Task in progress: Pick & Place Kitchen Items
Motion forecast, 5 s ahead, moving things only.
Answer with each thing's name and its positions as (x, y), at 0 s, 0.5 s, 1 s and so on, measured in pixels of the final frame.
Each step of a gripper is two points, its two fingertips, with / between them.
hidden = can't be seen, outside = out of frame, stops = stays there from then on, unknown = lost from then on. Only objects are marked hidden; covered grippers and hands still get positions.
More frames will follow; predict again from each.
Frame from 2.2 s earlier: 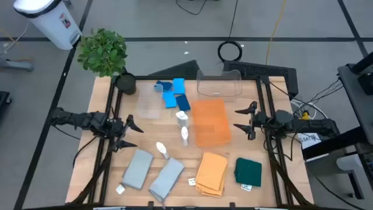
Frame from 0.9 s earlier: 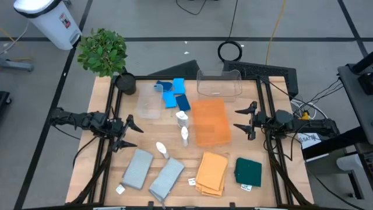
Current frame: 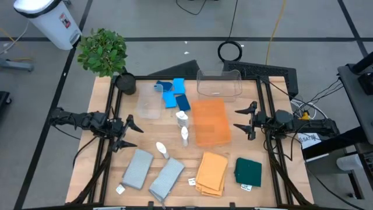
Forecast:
robot's left gripper: (144, 134)/(137, 147) (144, 134)/(137, 147) (144, 134)/(137, 147) (144, 134)/(137, 147) (139, 126)/(135, 142) (130, 94)/(131, 102) (128, 91)/(133, 98) (144, 87)/(152, 95) (167, 71)/(176, 80) (164, 77)/(174, 82) (163, 81)/(172, 87)

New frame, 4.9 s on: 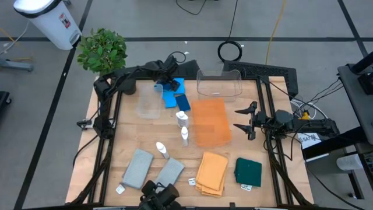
translucent plastic container: (150, 101) (151, 102) (154, 105) (152, 108) (152, 108) (152, 108) (152, 108) (153, 108) (154, 107) (153, 108) (150, 110)
dark blue sponge: (163, 86) (163, 86) (162, 85) (161, 85) (157, 82) hidden hidden hidden (155, 115) stops
robot's left gripper: (164, 80)/(173, 86) (164, 83)/(173, 88) (166, 86)/(169, 88) (170, 84)/(170, 85) (161, 83)/(161, 83) (162, 108)/(162, 108) (156, 110)/(157, 111) (156, 106)/(160, 112) (158, 114)/(163, 122) (156, 123)/(158, 127) (149, 129)/(149, 129)

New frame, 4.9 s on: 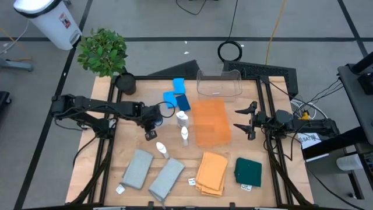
robot's left gripper: (151, 129)/(151, 129) (141, 129)/(141, 130) (141, 129)/(141, 133) (138, 130)/(139, 134) (154, 118)/(154, 123) (177, 78)/(179, 83) (175, 69)/(182, 73) (175, 79)/(185, 84) (175, 85)/(184, 89) (177, 88)/(181, 90) (178, 86)/(178, 86)

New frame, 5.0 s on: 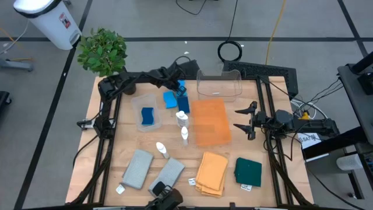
light blue sponge: (180, 88) (180, 88) (180, 87) (172, 89) (169, 89) (168, 89) (167, 89) (167, 88) (168, 87) (164, 85) (147, 110)
robot's left gripper: (178, 86)/(178, 86) (180, 78)/(180, 78) (178, 85)/(186, 89) (171, 85)/(180, 91) (167, 85)/(177, 90) (162, 87)/(172, 91) (163, 88)/(173, 92) (166, 90)/(172, 92) (170, 89)/(171, 89) (162, 87)/(163, 87) (148, 110)/(148, 110)

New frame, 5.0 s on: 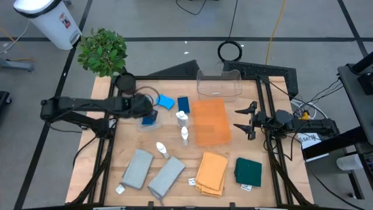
dark blue sponge: (147, 116) (149, 117) (149, 117) (148, 117) (147, 117) (147, 117) (146, 118) (142, 118) stops
light blue sponge: (147, 110) (145, 114) (146, 115) (147, 115) (147, 115) (147, 115) (146, 117) (141, 117) stops
robot's left gripper: (148, 110)/(148, 110) (146, 115)/(148, 115) (143, 113)/(150, 116) (145, 108)/(154, 112) (160, 93)/(168, 99) (162, 111)/(169, 118) (157, 116)/(163, 123) (159, 98)/(166, 105) (162, 93)/(170, 99) (163, 98)/(171, 103) (162, 100)/(169, 106)

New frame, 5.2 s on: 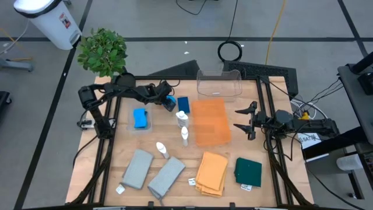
light blue sponge: (167, 100) (167, 100) (166, 103) (166, 104) (166, 105) (165, 102) (163, 98) (161, 94) (146, 104) (145, 115) (142, 120)
robot's left gripper: (164, 102)/(168, 105) (166, 103)/(166, 103) (166, 100)/(166, 100) (169, 105)/(172, 108) (167, 103)/(173, 109) (166, 106)/(172, 111) (168, 107)/(169, 107) (164, 97)/(165, 98) (147, 106)/(147, 107) (146, 118)/(146, 119) (141, 122)/(141, 123)

